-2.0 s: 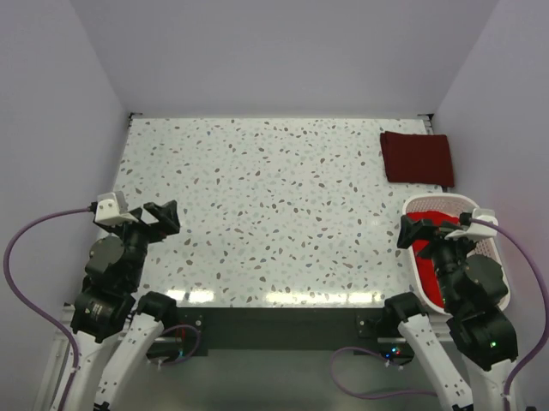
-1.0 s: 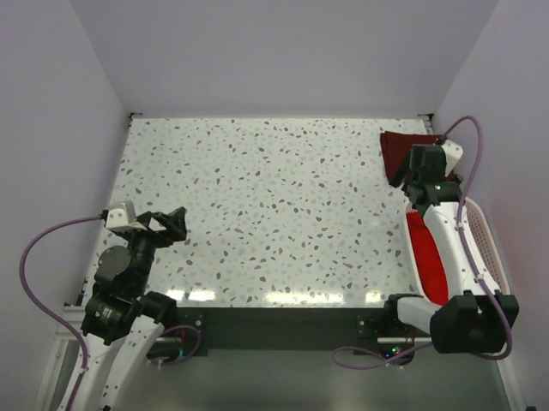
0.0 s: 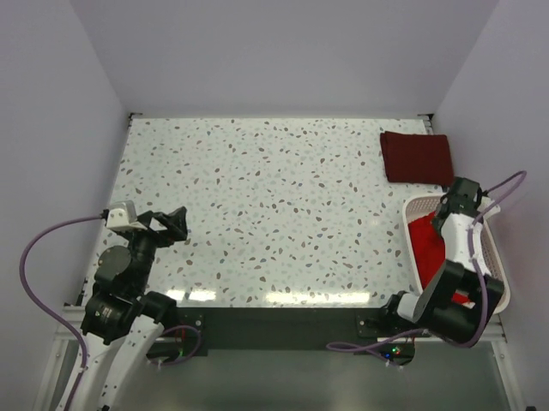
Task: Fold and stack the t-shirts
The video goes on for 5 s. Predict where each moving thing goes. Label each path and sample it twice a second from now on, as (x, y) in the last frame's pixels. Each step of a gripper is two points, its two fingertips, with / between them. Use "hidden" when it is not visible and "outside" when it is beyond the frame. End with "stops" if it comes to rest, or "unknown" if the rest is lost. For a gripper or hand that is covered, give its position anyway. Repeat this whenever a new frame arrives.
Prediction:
bright red t-shirt: (444, 255) (446, 140) (307, 131) (257, 207) (258, 207) (259, 206) (259, 206) (256, 204) (253, 197) (251, 184) (252, 188)
robot's left gripper: (153, 210)/(183, 206) (156, 210)/(187, 206) (159, 210)/(190, 206) (171, 213)/(201, 209) (213, 221)/(239, 223) (249, 190)/(272, 196) (256, 180)/(256, 180) (242, 169)/(242, 169) (232, 163)/(232, 163) (187, 129)/(210, 123) (195, 197)/(220, 188)
robot's right gripper: (443, 232)/(443, 233) (465, 131)/(466, 132) (315, 114)/(322, 113) (275, 213)/(298, 201) (300, 227)/(319, 220) (295, 232)/(313, 225) (284, 227)/(300, 222) (272, 212)/(281, 209) (273, 202)/(273, 202) (251, 126)/(267, 120) (288, 203)/(303, 198)

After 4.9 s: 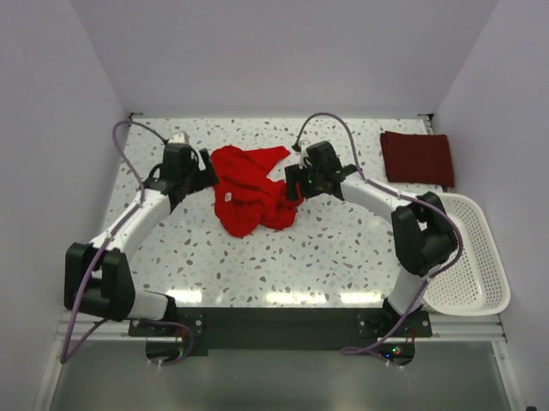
bright red t-shirt: (252, 188) (250, 188) (249, 188) (241, 189) (236, 191) (240, 165) (259, 171) (284, 204) (287, 204) (287, 204) (290, 197)
robot's left gripper: (190, 185)/(216, 177) (215, 222)/(232, 216) (208, 209)/(208, 209) (185, 201)/(185, 201) (158, 190)/(158, 190) (112, 149)/(112, 149) (122, 141)/(123, 141) (165, 157)/(187, 150) (186, 203)/(201, 200) (200, 210)/(200, 210) (204, 181)/(205, 181)
robot's right gripper: (286, 196)/(302, 191) (285, 211)/(300, 206) (284, 211)/(299, 206) (282, 204)/(297, 200) (308, 184)/(308, 184) (369, 119)/(369, 119) (381, 106)/(381, 106) (340, 142)/(359, 139) (307, 189)/(322, 185) (298, 218)/(310, 216) (300, 216)/(313, 214)

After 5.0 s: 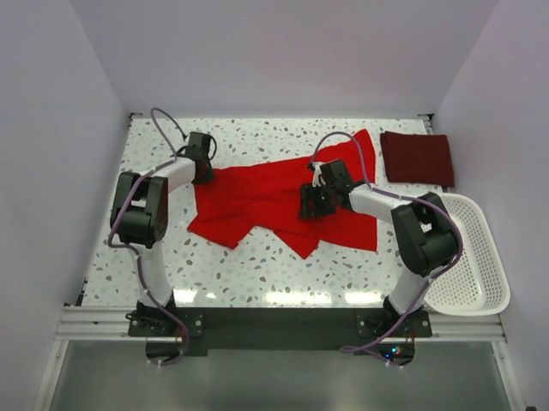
bright red t-shirt: (290, 196) (290, 196) (290, 196) (290, 196) (290, 197) (282, 207) (279, 211) (276, 208) (278, 186) stops
robot's left gripper: (204, 180)/(205, 179) (174, 158)/(200, 149) (146, 216)/(174, 203) (136, 217)/(161, 199) (138, 216)/(163, 199) (146, 213)/(169, 199) (185, 220)/(196, 215) (195, 202)/(199, 200) (176, 187)/(198, 178) (181, 234)/(198, 229) (187, 245)/(198, 243)
robot's right gripper: (300, 216)/(313, 214) (265, 235)/(277, 223) (217, 250)/(225, 234) (215, 244)/(220, 234) (215, 234)/(215, 234) (240, 256)/(248, 244) (299, 215)/(313, 210) (304, 204)/(318, 201) (306, 177)/(328, 173) (324, 206)/(349, 203) (327, 216)/(352, 213)

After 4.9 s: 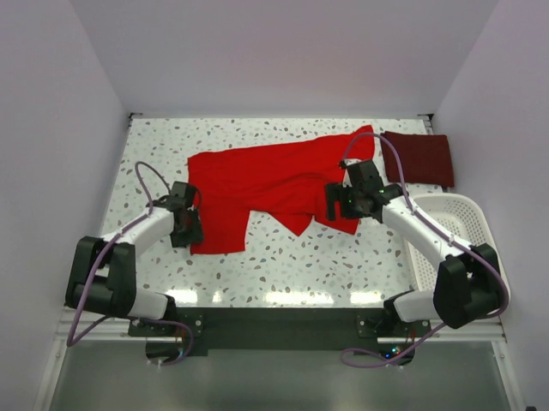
bright red t-shirt: (278, 185) (278, 185) (277, 185) (277, 185) (261, 162) (245, 138) (249, 170) (261, 232) (266, 252) (278, 231) (280, 229)
robot's left gripper: (186, 246)/(199, 243) (195, 242)/(195, 242) (189, 234)/(189, 234) (189, 230)/(189, 230) (183, 224)/(183, 224) (122, 73)/(122, 73) outside (87, 71)/(87, 71) (189, 161)/(189, 161) (197, 138)/(197, 138) (203, 146)/(203, 146)
robot's right gripper: (327, 216)/(352, 213) (329, 219)/(354, 216) (340, 220)/(360, 221) (342, 227)/(357, 229) (351, 226)/(351, 226) (370, 110)/(370, 110) (477, 123)/(477, 123) (421, 129)/(421, 129) (349, 180)/(349, 180) (360, 156)/(360, 156) (361, 160)/(361, 160)

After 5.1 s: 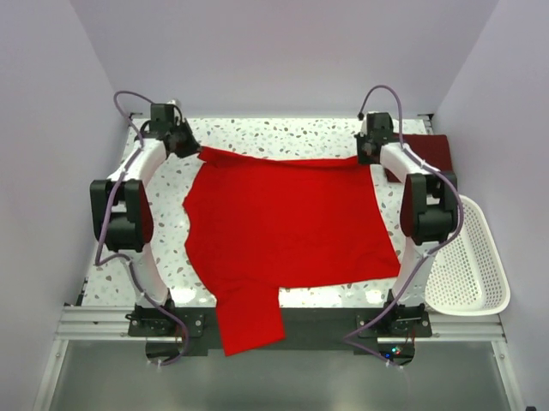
bright red t-shirt: (280, 229) (281, 235) (281, 239) stops
robot's left gripper: (201, 149)/(201, 149) (195, 174)/(195, 174) (197, 198)/(197, 198) (201, 217)/(201, 217) (203, 220)/(203, 220) (201, 205)/(201, 205) (198, 204)/(198, 204) (196, 203)/(196, 203) (206, 178)/(206, 178) (212, 176)/(212, 176) (213, 177)/(213, 177)
robot's right gripper: (364, 160)/(364, 160) (371, 168)/(371, 168) (373, 179)/(373, 179) (372, 190)/(375, 190) (366, 193)/(382, 194) (330, 188)/(346, 187) (364, 186)/(374, 188) (364, 194)/(377, 197) (294, 190)/(305, 185) (234, 212)/(241, 203) (218, 214)/(224, 206)

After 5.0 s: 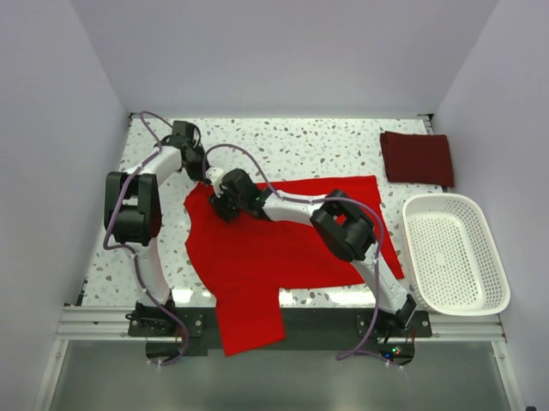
bright red t-shirt: (281, 241) (281, 241) (281, 241) (281, 241) (281, 242) (282, 243) (282, 243) (281, 243) (281, 242) (278, 233) (277, 221)
robot's left gripper: (213, 177)/(213, 177) (213, 178)/(213, 178) (204, 186)/(204, 186) (204, 228)/(204, 228) (206, 234)/(206, 234) (206, 247)/(206, 247) (188, 225)/(201, 215) (195, 189)/(203, 183) (198, 187)/(198, 187) (198, 167)/(198, 166) (185, 159)/(199, 151)
robot's right gripper: (218, 214)/(224, 206) (221, 208)/(221, 208) (226, 206)/(226, 206) (248, 229)/(248, 229) (253, 234)/(253, 234) (254, 240)/(254, 240) (271, 219)/(280, 208) (346, 167)/(360, 169) (356, 176)/(367, 181) (358, 162)/(369, 167) (357, 157)/(373, 162)

